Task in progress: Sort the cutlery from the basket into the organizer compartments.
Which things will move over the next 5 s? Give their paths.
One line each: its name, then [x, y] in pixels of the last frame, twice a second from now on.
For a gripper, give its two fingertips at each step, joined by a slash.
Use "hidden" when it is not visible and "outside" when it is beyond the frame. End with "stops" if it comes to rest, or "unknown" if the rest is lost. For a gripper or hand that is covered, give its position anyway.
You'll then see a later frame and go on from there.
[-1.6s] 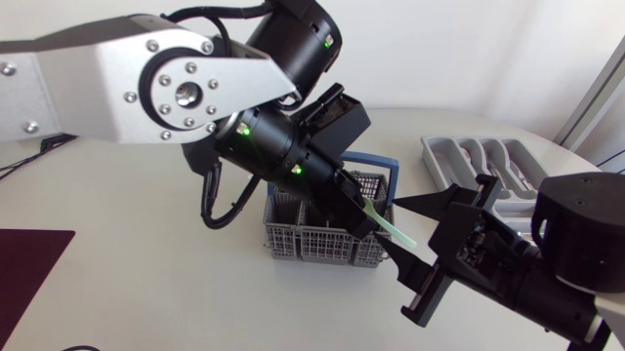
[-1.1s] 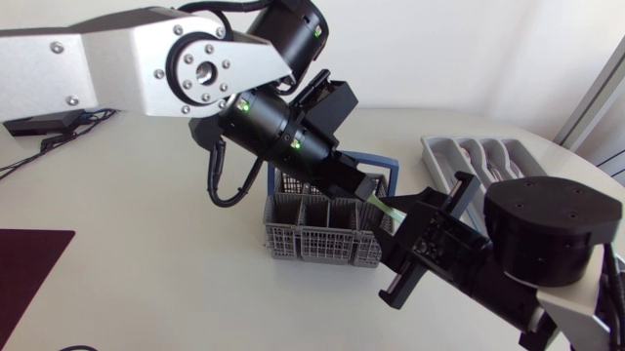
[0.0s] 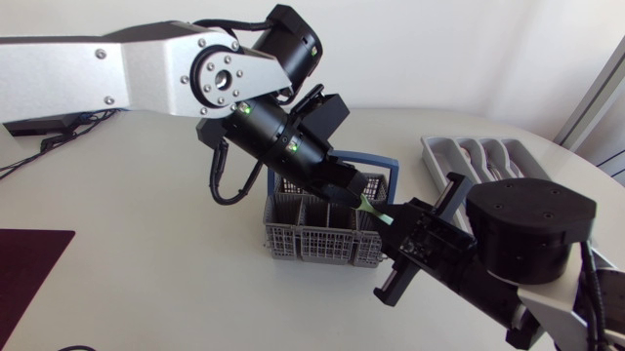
light green plastic spoon: [379, 214] [412, 227] [446, 239] [487, 236] [533, 223] [542, 227] [542, 233] stops
robot's left gripper: [355, 212]/[359, 214] [348, 155]/[376, 163] [319, 145]/[345, 166] [322, 184]/[341, 214] [325, 193]/[342, 226] [327, 199]/[344, 233] [328, 198]/[345, 232] [332, 188]/[349, 221] [341, 197]/[355, 224] [341, 199]/[352, 218] [346, 188]/[356, 201]
robot's right gripper: [370, 213]/[372, 210] [368, 228]/[370, 225] [426, 245]/[427, 242] [475, 245]/[476, 243] [517, 229]/[517, 227] [534, 231]/[533, 229] [532, 240]/[531, 233] [542, 235]/[542, 199] [518, 239]/[531, 200] [484, 264]/[500, 223] [459, 272]/[477, 230]

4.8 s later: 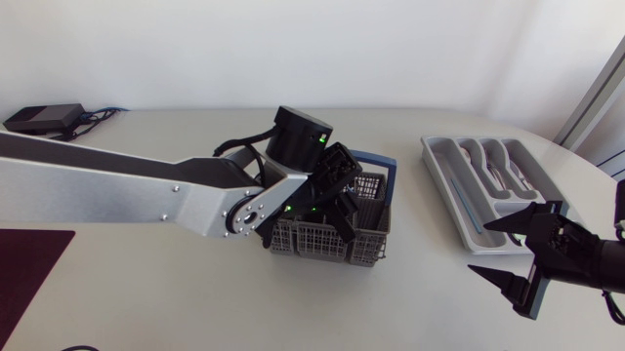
blue straw: hidden hidden hidden [349, 184] [349, 200] [350, 219] [361, 233] [374, 226] [384, 226] [423, 222] [462, 210]
robot's left gripper: [344, 186]/[355, 202] [350, 187]/[355, 194] [349, 192]/[350, 193] [346, 183]/[346, 184] [319, 161]/[319, 161] [321, 191]/[321, 191] [364, 232]/[364, 232] [370, 219]/[370, 219] [368, 210]/[369, 212] [342, 112]/[378, 139] [266, 88]/[304, 106]
robot's right gripper: [465, 270]/[482, 228] [457, 276]/[475, 234] [454, 281]/[472, 238] [450, 288]/[467, 243] [437, 282]/[460, 235] [412, 277]/[434, 225] [380, 276]/[396, 221] [371, 261]/[377, 238] [373, 250]/[373, 248] [384, 268]/[385, 267] [453, 208]/[453, 207]

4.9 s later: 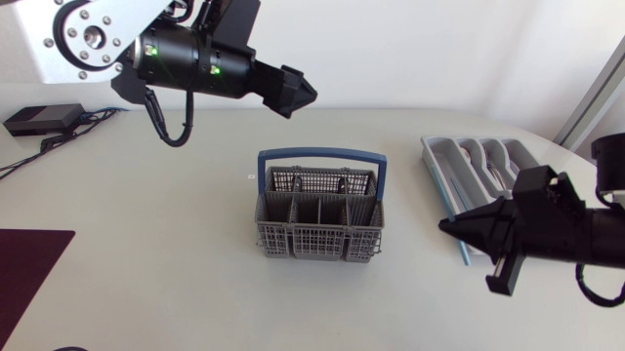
blue straw: [455, 219] [489, 172] [468, 193] [466, 201] [465, 206] stops
grey cutlery basket with blue handle: [320, 208] [320, 208] [320, 208] [320, 208] [319, 208] [313, 203] [309, 196] stops
robot's left gripper: [279, 88]/[317, 106] [228, 117]/[262, 135] [217, 149]/[249, 167] [213, 167]/[243, 188] [227, 195]/[253, 220] [226, 197]/[251, 223] [226, 186]/[251, 210] [225, 185]/[250, 209] [226, 186]/[252, 210] [218, 182]/[244, 205] [179, 166]/[210, 189]
robot's right gripper: [439, 226]/[439, 225] [479, 182]/[480, 181] [460, 203]/[461, 203] [456, 189]/[477, 185] [391, 208]/[413, 195] [370, 209]/[393, 196] [365, 202]/[389, 189] [365, 202]/[390, 189] [367, 200]/[393, 186] [374, 203]/[403, 188] [425, 188]/[461, 174]

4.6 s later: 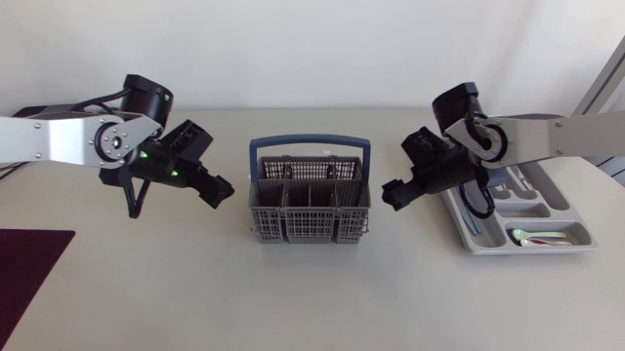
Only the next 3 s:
robot's left gripper: [208, 178]/[235, 200] [176, 167]/[208, 189] [152, 161]/[191, 185] [123, 154]/[172, 179] [108, 176]/[161, 197] [91, 197]/[146, 210] [85, 217]/[138, 222]
robot's right gripper: [382, 202]/[412, 186] [431, 187]/[467, 173] [459, 191]/[503, 175] [485, 201]/[539, 183] [500, 206]/[562, 194] [496, 215]/[555, 211] [493, 217]/[549, 217]

